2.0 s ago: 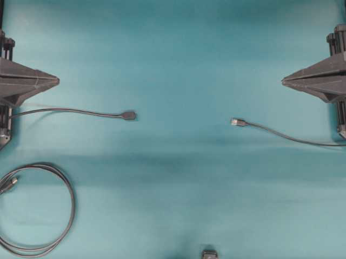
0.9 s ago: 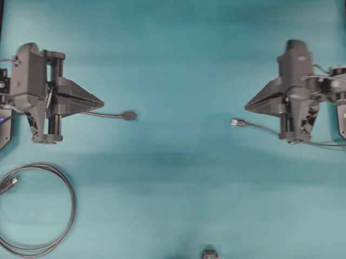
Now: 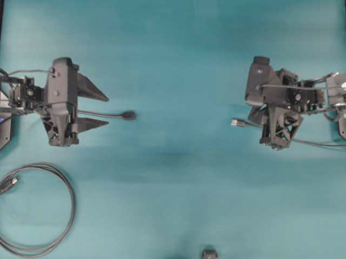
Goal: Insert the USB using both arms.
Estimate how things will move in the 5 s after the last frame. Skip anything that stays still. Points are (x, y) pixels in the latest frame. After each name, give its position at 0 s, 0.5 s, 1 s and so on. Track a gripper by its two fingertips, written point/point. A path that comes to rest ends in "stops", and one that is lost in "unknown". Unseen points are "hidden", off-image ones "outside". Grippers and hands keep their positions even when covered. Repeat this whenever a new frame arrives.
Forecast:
black female USB cable connector: (128, 115) (128, 115) (128, 115) (128, 115) (128, 115) (128, 115) (128, 115) (128, 115) (127, 117) (124, 123) (125, 124)
robot's left gripper: (109, 102)/(108, 130) (111, 103)/(111, 130) (111, 103)/(111, 131) (110, 104)/(109, 131) (108, 105)/(108, 132) (125, 106)/(125, 132) (124, 109)/(124, 133) (127, 114)/(127, 129) (127, 115)/(127, 129) (122, 123)/(121, 130) (121, 127)/(120, 135)
robot's right gripper: (247, 122)/(249, 113) (243, 132)/(247, 111) (244, 134)/(248, 114) (237, 132)/(240, 115) (241, 132)/(243, 121) (243, 132)/(245, 122) (243, 132)/(245, 122) (243, 132)/(245, 122) (242, 132)/(244, 122) (242, 133)/(243, 123) (235, 131)/(236, 121)

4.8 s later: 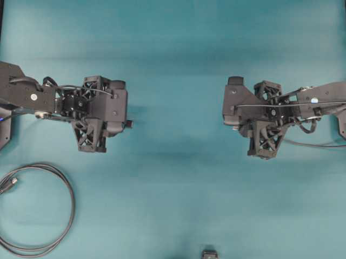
black female USB cable connector: (125, 124) hidden hidden (124, 133) (142, 131) (159, 130) (176, 128) (185, 123) (193, 118) (200, 113) (201, 113)
silver-tipped male USB cable plug: (240, 127) (235, 122) (247, 99) (257, 71) (248, 77) (239, 84) (230, 90) (225, 95) (220, 100) (216, 104) (214, 105)
robot's left gripper: (124, 123)/(124, 130) (122, 135)/(121, 143) (129, 124)/(132, 131) (121, 136)/(123, 139) (156, 125)/(157, 124) (166, 128)/(167, 126) (174, 135)/(175, 133) (189, 130)/(190, 128) (196, 124)/(198, 122) (198, 121)/(200, 119) (201, 119)/(203, 118)
robot's right gripper: (241, 133)/(242, 123) (237, 129)/(239, 118) (245, 112)/(245, 101) (256, 78)/(257, 66) (265, 63)/(267, 52) (245, 83)/(245, 73) (236, 97)/(233, 88) (228, 108)/(225, 100) (223, 109)/(220, 102) (222, 110)/(218, 103) (220, 111)/(217, 104)

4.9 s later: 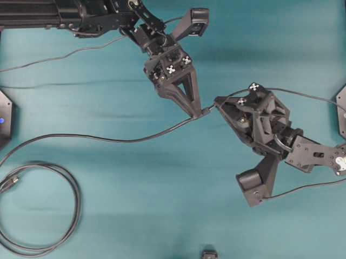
black female USB cable connector: (201, 113) (203, 111) (204, 108) (206, 105) (207, 103) (206, 102) (201, 107) (195, 112) (195, 116) (191, 121) (190, 122)
silver-tipped male USB cable plug: (214, 105) (216, 104) (217, 102) (218, 100) (218, 98) (217, 98) (212, 104) (207, 110) (207, 116) (202, 122) (201, 123)
robot's left gripper: (200, 120)/(202, 119) (203, 116)/(205, 114) (201, 112)/(203, 110) (208, 110)/(211, 108) (212, 105)/(215, 103) (213, 103)/(216, 101) (214, 102)/(216, 101) (198, 107)/(200, 108) (196, 121)/(197, 127) (191, 125)/(191, 131) (197, 110)/(198, 134)
robot's right gripper: (220, 112)/(217, 104) (221, 110)/(218, 103) (221, 111)/(218, 104) (220, 110)/(218, 104) (219, 110)/(216, 104) (220, 107)/(218, 100) (223, 117)/(219, 93) (237, 111)/(247, 73) (266, 70)/(290, 30) (265, 66)/(291, 27) (274, 61)/(300, 23)

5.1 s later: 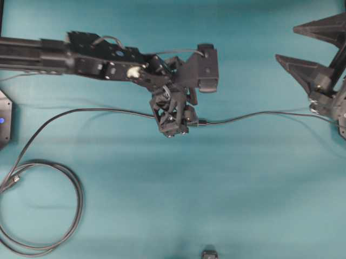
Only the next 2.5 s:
robot's left gripper: (198, 109)/(199, 133) (192, 86)/(193, 116) (122, 64)/(124, 98) (65, 64)/(66, 101) (63, 64)/(66, 99) (60, 52)/(65, 86)
robot's right gripper: (277, 60)/(302, 23) (307, 67)/(322, 30) (304, 82)/(317, 38) (304, 86)/(316, 46) (302, 77)/(318, 39) (305, 55)/(327, 18)

